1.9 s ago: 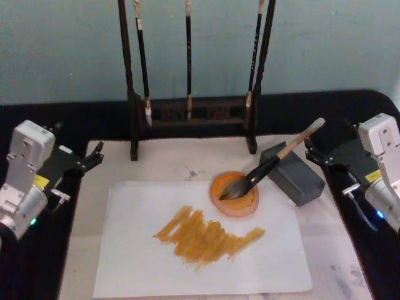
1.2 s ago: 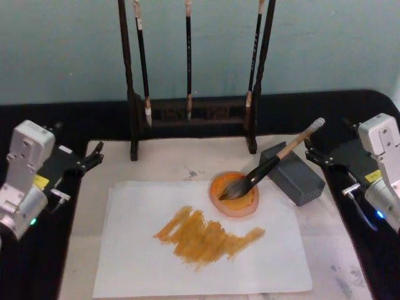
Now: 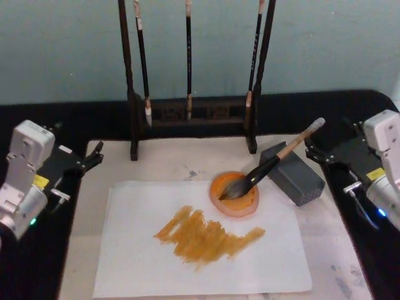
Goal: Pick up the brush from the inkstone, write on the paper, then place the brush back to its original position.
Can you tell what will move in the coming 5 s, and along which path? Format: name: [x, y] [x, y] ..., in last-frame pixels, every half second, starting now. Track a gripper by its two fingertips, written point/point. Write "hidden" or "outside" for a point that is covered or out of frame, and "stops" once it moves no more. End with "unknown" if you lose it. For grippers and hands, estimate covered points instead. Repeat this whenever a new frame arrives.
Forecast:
large calligraphy brush with wooden handle: [269, 164] [269, 164] [269, 164] [269, 164] [269, 164] [269, 163] [269, 163] [270, 162] [270, 162] [270, 164] [271, 151]
robot's right gripper: [306, 137]/[343, 117] [315, 144]/[346, 139] [323, 141]/[337, 153] [311, 132]/[324, 146] [298, 119]/[310, 134] [295, 116]/[307, 132] [297, 118]/[305, 129] [301, 123]/[303, 126] [301, 123]/[303, 126] [301, 123]/[303, 126] [298, 109]/[300, 111]

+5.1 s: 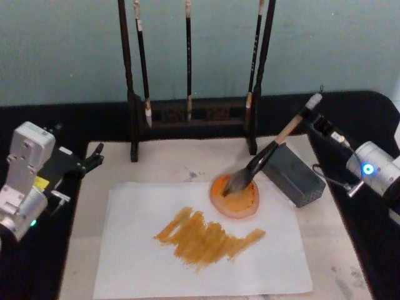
large calligraphy brush with wooden handle: [271, 148] [263, 124] [253, 113] [255, 113] [250, 109] [221, 125] [192, 142] [192, 167] [193, 184] [198, 187] [205, 176]
robot's right gripper: [297, 101]/[299, 104] [287, 63]/[290, 63] [258, 60]/[263, 57] [260, 60]/[265, 57] [252, 55]/[257, 52] [211, 55]/[215, 50] [183, 87]/[187, 81] [179, 120]/[183, 114] [176, 139]/[179, 133] [178, 145]/[181, 139] [195, 130]/[199, 124]

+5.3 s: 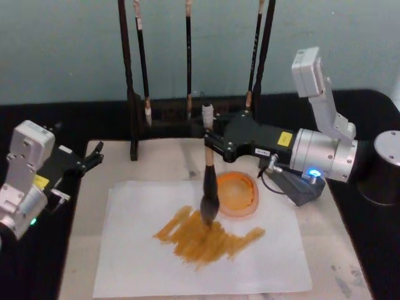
large calligraphy brush with wooden handle: [210, 168] [199, 179] [187, 189] [187, 189] [193, 181] [200, 174] [198, 150] [201, 134] [224, 119] [252, 114] [267, 126]
robot's right gripper: [193, 124]/[196, 118] [163, 125]/[166, 118] [157, 149]/[160, 141] [169, 148]/[172, 141] [181, 139]/[185, 133] [184, 129]/[187, 123] [187, 96]/[191, 89] [187, 86]/[191, 80] [234, 53]/[239, 51] [292, 57]/[296, 59] [314, 76]/[317, 80]

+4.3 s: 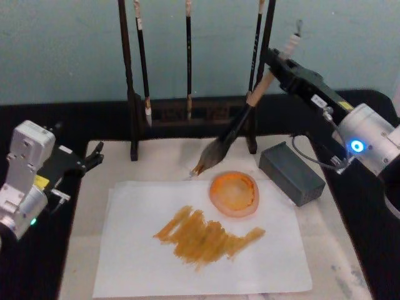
large calligraphy brush with wooden handle: [246, 109] [261, 121] [276, 133] [277, 134] [280, 137] [276, 145] [273, 153] [269, 161] [269, 163] [269, 165] [269, 166]
robot's right gripper: [271, 50]/[276, 50] [313, 67]/[316, 71] [311, 86]/[314, 90] [312, 85]/[315, 88] [321, 95]/[323, 99] [309, 111]/[312, 115] [302, 117]/[304, 120] [301, 122]/[304, 126] [304, 126]/[306, 130] [304, 130]/[306, 134] [305, 132]/[307, 137]

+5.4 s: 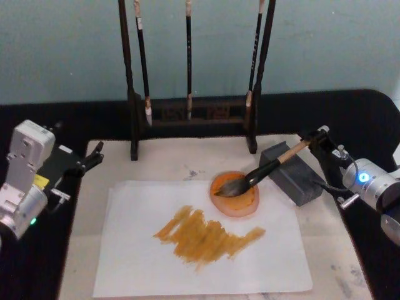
robot's right gripper: [305, 132]/[307, 137] [301, 126]/[308, 141] [299, 121]/[311, 146] [304, 122]/[316, 149] [322, 124]/[343, 145] [290, 151]/[323, 150] [277, 177]/[313, 163] stops

